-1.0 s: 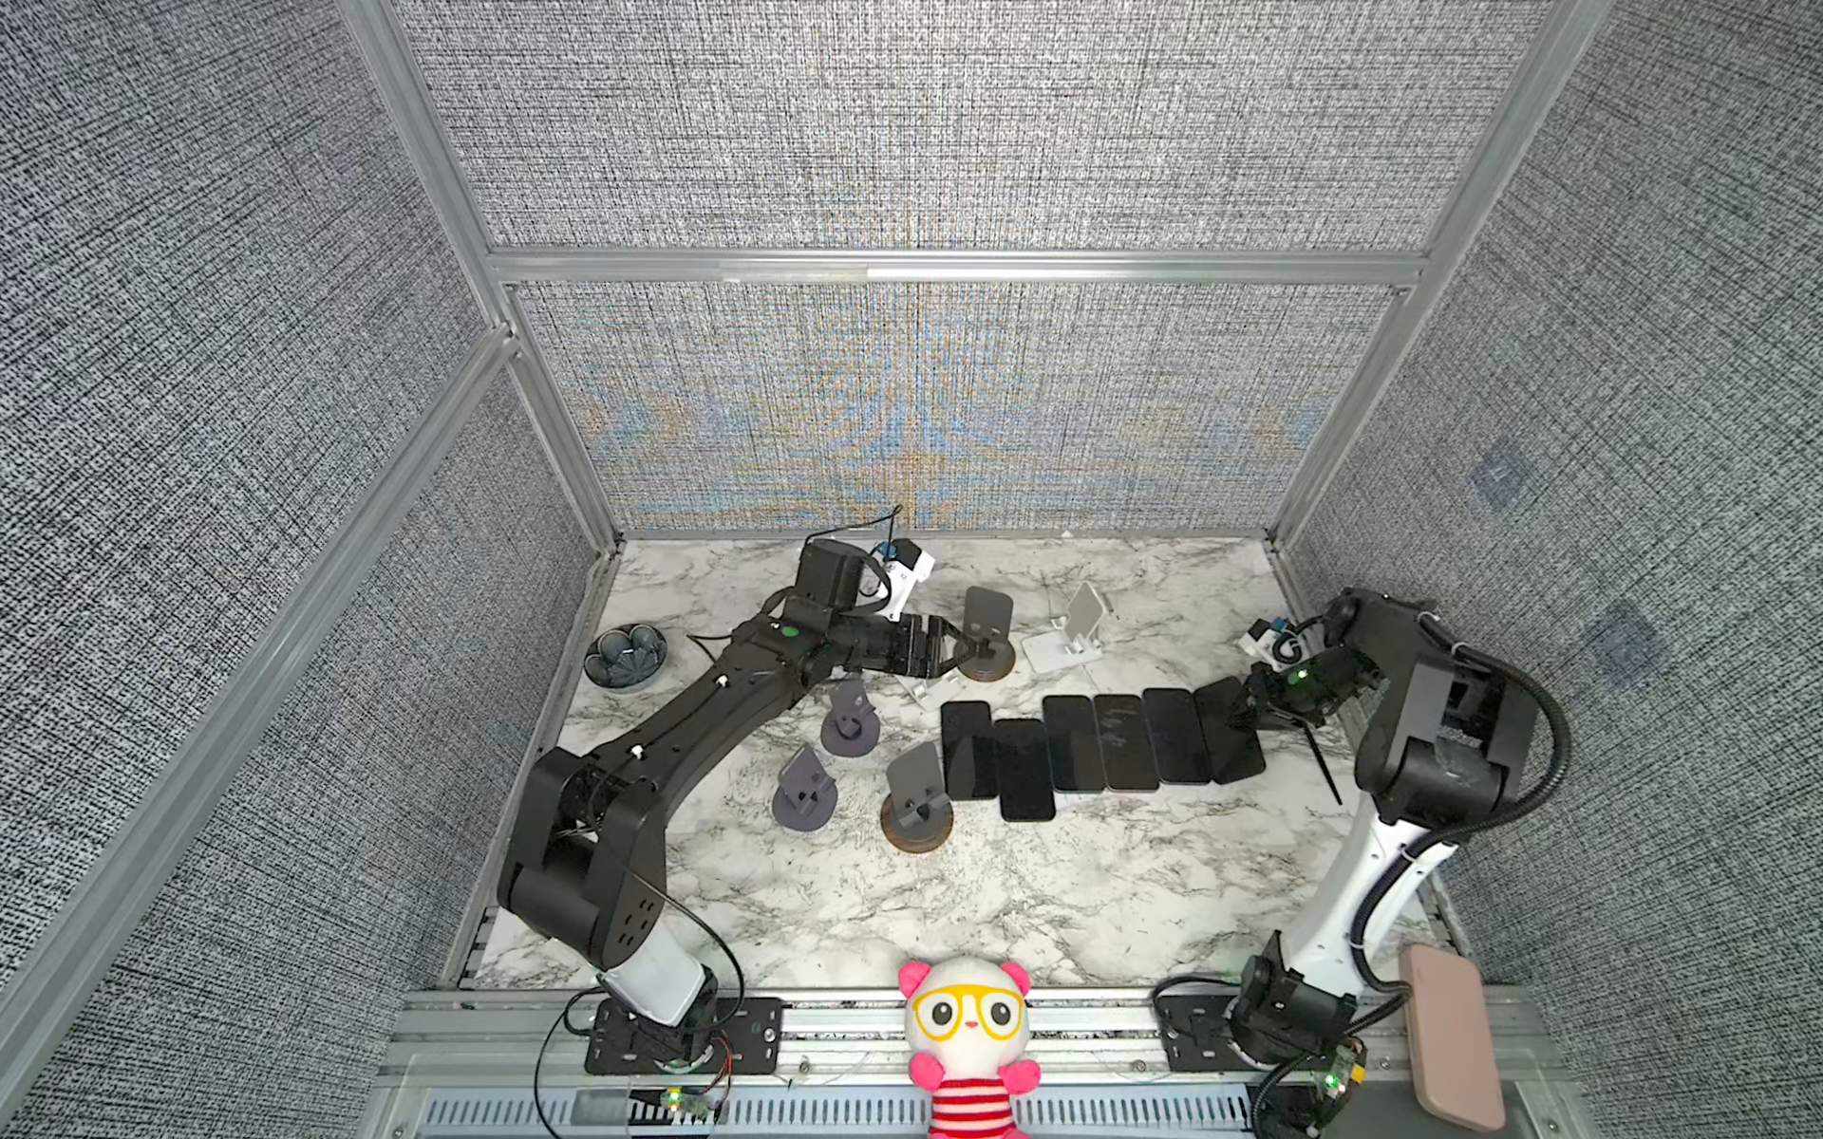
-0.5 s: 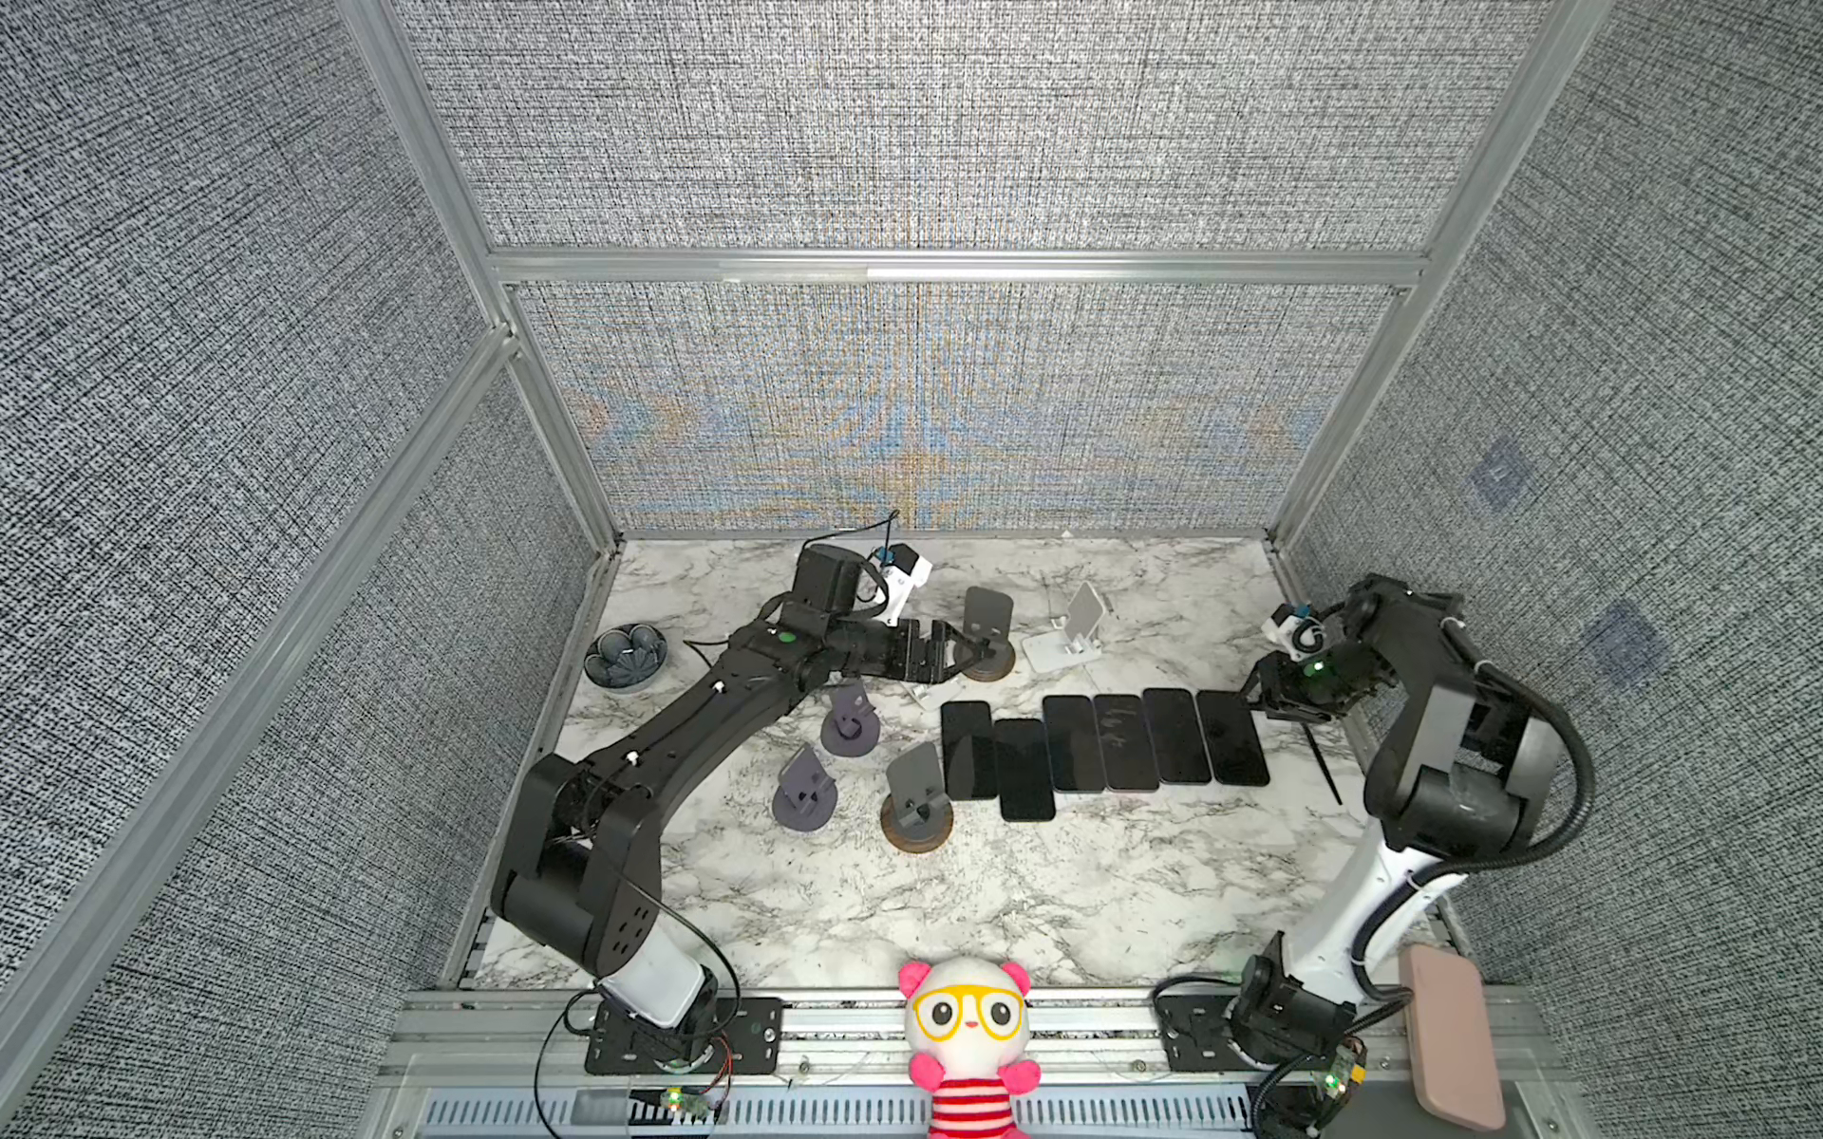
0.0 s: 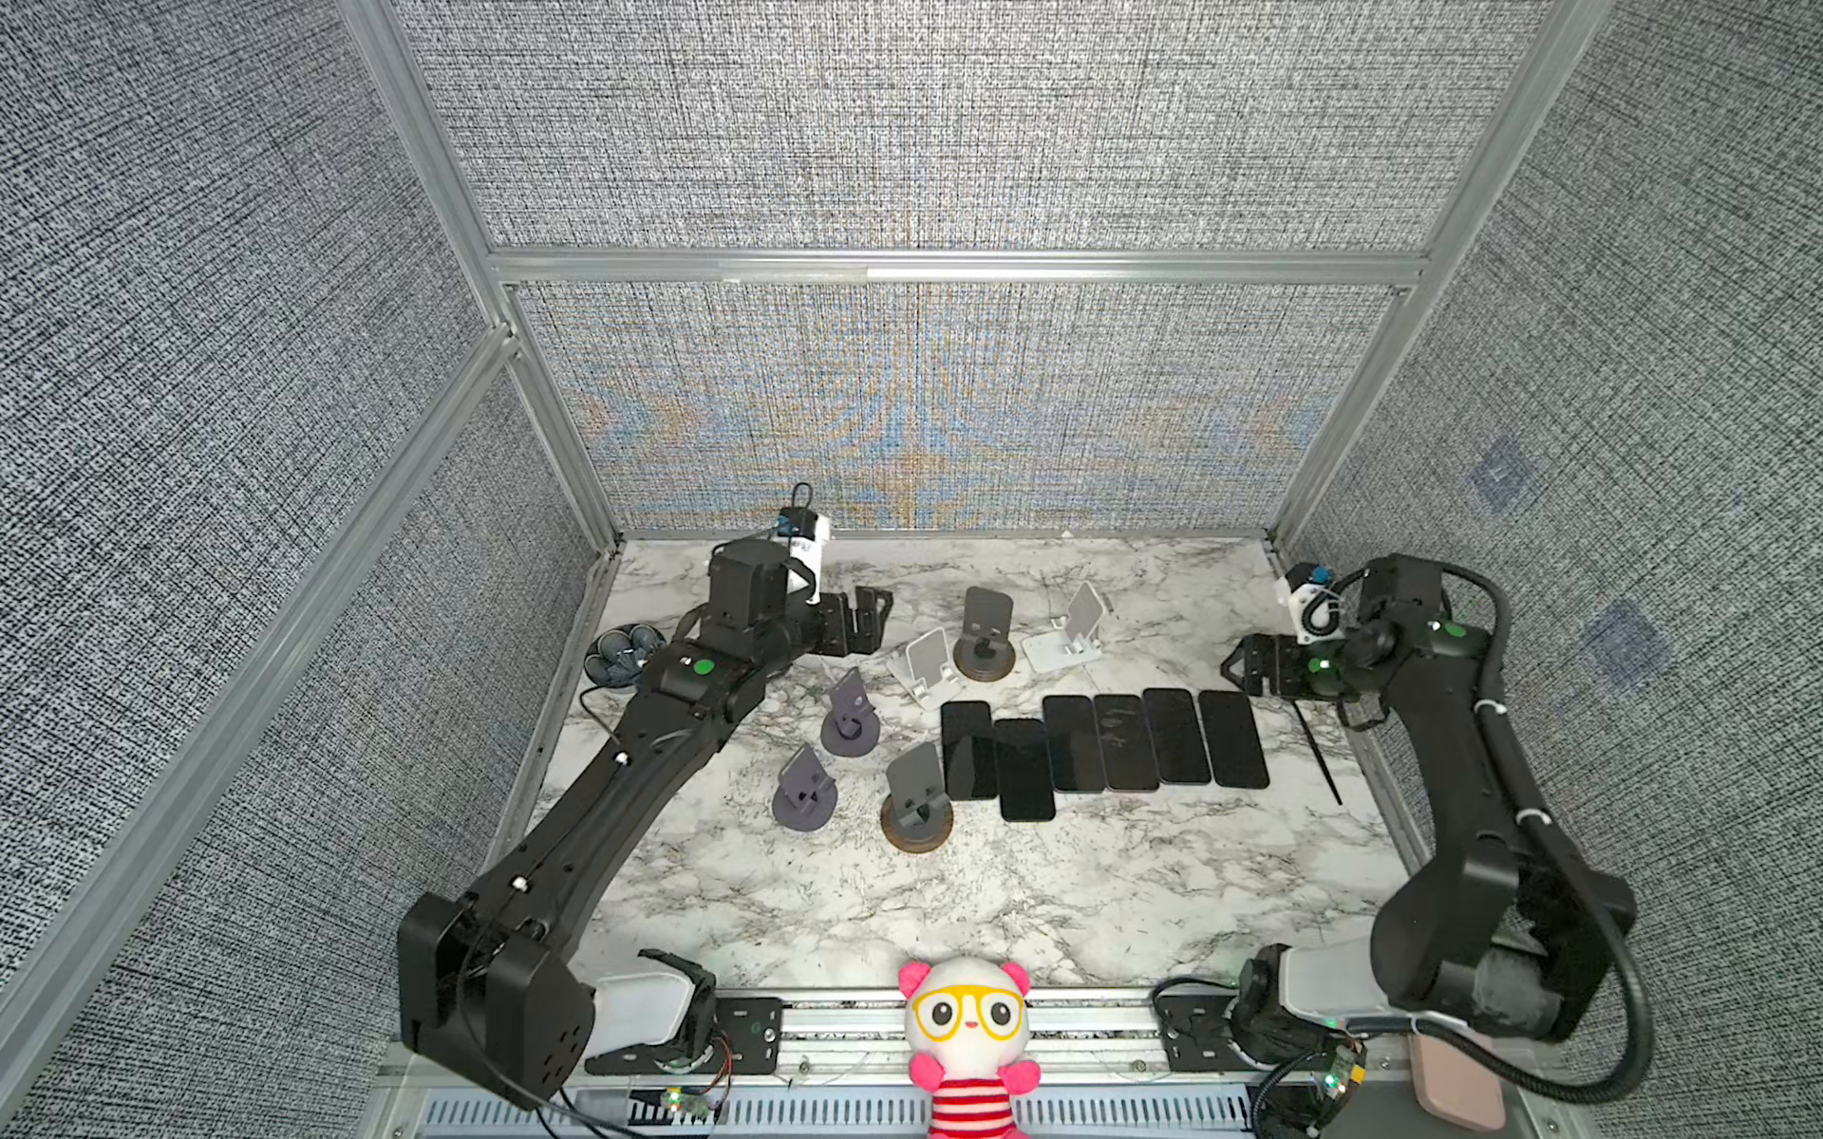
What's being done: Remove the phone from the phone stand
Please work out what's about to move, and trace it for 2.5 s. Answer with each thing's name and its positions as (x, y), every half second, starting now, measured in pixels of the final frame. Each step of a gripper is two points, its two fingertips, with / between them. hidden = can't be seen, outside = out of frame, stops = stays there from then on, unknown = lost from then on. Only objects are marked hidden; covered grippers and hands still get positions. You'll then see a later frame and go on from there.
robot's left gripper: (819, 593)/(887, 598) (650, 693)/(727, 675) stops
robot's right gripper: (1226, 670)/(1288, 675) (1161, 735)/(1234, 726) (1144, 734)/(1215, 726) (1133, 697)/(1201, 689) (1135, 697)/(1205, 691) (1144, 688)/(1214, 687)

